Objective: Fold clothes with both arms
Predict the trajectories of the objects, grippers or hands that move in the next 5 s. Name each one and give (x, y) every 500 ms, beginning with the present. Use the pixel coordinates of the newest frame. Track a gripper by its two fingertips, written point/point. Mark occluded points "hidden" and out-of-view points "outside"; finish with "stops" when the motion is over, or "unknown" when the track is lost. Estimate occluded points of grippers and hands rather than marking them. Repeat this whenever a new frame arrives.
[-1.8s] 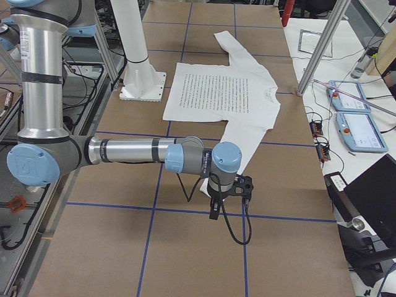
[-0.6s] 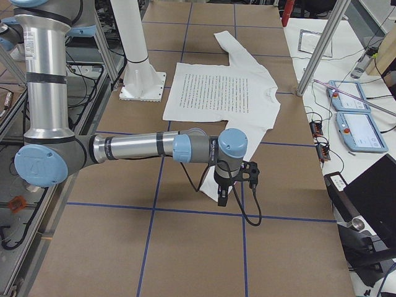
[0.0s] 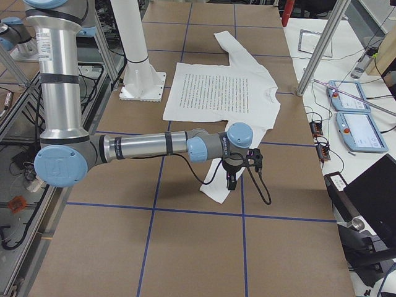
white long-sleeve printed shirt: (230, 102) (230, 102) (230, 102) (230, 102) (230, 102) (230, 102) (230, 101) (230, 99) (228, 96) (227, 92) (226, 92)
robot's right gripper: (227, 168)/(228, 187) (229, 178)/(231, 197) (222, 181)/(224, 199) (219, 185)/(221, 202) (217, 190)/(218, 205) (217, 194)/(218, 199) (221, 186)/(221, 187) (224, 150)/(224, 150) (238, 100)/(238, 100) (250, 57)/(250, 57) (243, 48)/(243, 49)

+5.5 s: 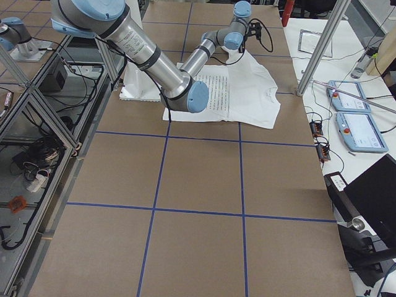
robot's left gripper: outside outside outside outside outside (224, 8)/(224, 12) (218, 20)/(219, 24) (220, 25)/(221, 31) (222, 29)/(224, 34) stops
robot's right gripper: (240, 52)/(240, 52) (237, 54)/(237, 55) (237, 55)/(237, 56) (234, 49)/(236, 56) (233, 46)/(235, 57) (234, 58)/(234, 68) (235, 81)/(236, 91) (238, 97)/(241, 109) (233, 104)/(237, 116) stops

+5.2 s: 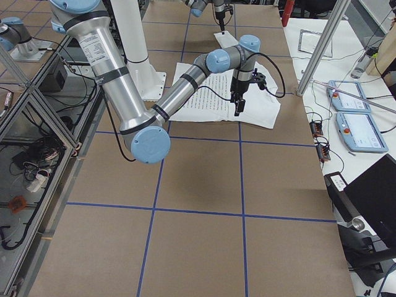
robot's left gripper: (221, 30)/(222, 35) (221, 31)/(222, 36) (221, 33)/(222, 36) (221, 34)/(222, 35) (222, 35)/(222, 35) (226, 36)/(226, 36) (236, 37)/(236, 37) (245, 41)/(245, 41) (250, 47)/(250, 47) (242, 66)/(243, 66) (232, 85)/(232, 86)
robot's right gripper: (232, 103)/(236, 116) (232, 104)/(236, 116) (232, 103)/(236, 116) (232, 103)/(236, 116) (231, 104)/(235, 117) (224, 110)/(227, 123) (219, 117)/(222, 131) (216, 126)/(218, 140) (216, 129)/(218, 143) (216, 131)/(218, 145) (217, 132)/(219, 146)

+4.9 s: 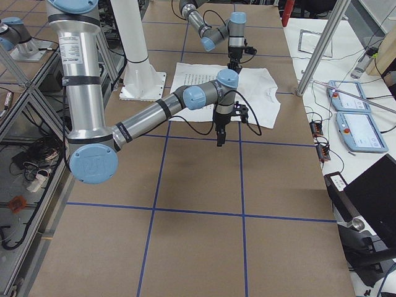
robot's left gripper: (234, 82)/(234, 82) (229, 94)/(229, 94) (223, 98)/(226, 99) (221, 94)/(226, 97) (220, 81)/(224, 84) (217, 61)/(218, 66) (214, 48)/(214, 53) (211, 45)/(211, 51) stops
robot's right gripper: (217, 131)/(219, 146) (218, 131)/(220, 146) (219, 130)/(221, 144) (222, 125)/(224, 139) (215, 112)/(215, 126) (199, 103)/(198, 115) (181, 103)/(179, 114) (168, 106)/(166, 117) (167, 108)/(164, 119) (167, 109)/(164, 119) (165, 111)/(162, 122)

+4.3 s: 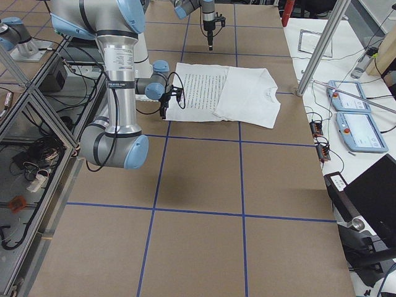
robot's left gripper: (211, 45)/(211, 51) (210, 46)/(210, 52) (210, 46)/(210, 52) (210, 47)/(209, 52) (210, 47)/(209, 52) (209, 47)/(209, 53) (209, 47)/(209, 53) (203, 51)/(203, 57) (187, 59)/(188, 64) (182, 60)/(183, 67) (180, 61)/(181, 68)
robot's right gripper: (167, 108)/(164, 119) (165, 110)/(163, 121) (165, 113)/(162, 124) (165, 115)/(163, 122) (165, 115)/(164, 122) (165, 116)/(164, 121) (165, 118)/(165, 118) (168, 112)/(168, 112) (172, 105)/(172, 106) (174, 104)/(174, 105) (175, 104)/(175, 104)

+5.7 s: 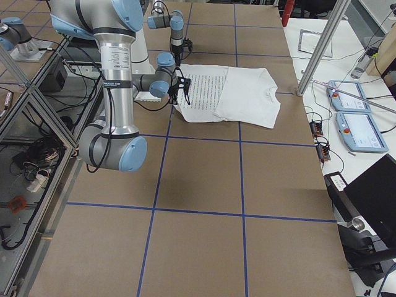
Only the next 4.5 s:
white long-sleeve printed shirt: (226, 94) (226, 94) (226, 94) (226, 94) (226, 94) (226, 94) (224, 92) (219, 89) (214, 87) (212, 85)
robot's left gripper: (177, 63)/(178, 70) (178, 64)/(179, 70) (179, 64)/(180, 70) (178, 66)/(178, 69) (178, 66)/(178, 67) (179, 64)/(179, 65) (177, 57)/(177, 57) (172, 48)/(172, 48) (166, 40)/(166, 40) (170, 37)/(170, 37)
robot's right gripper: (176, 104)/(176, 104) (176, 104)/(176, 104) (177, 104)/(177, 105) (177, 105)/(177, 105) (177, 105)/(177, 105) (179, 104)/(179, 105) (176, 99)/(176, 99) (165, 95)/(165, 95) (160, 91)/(160, 91) (170, 87)/(170, 88)

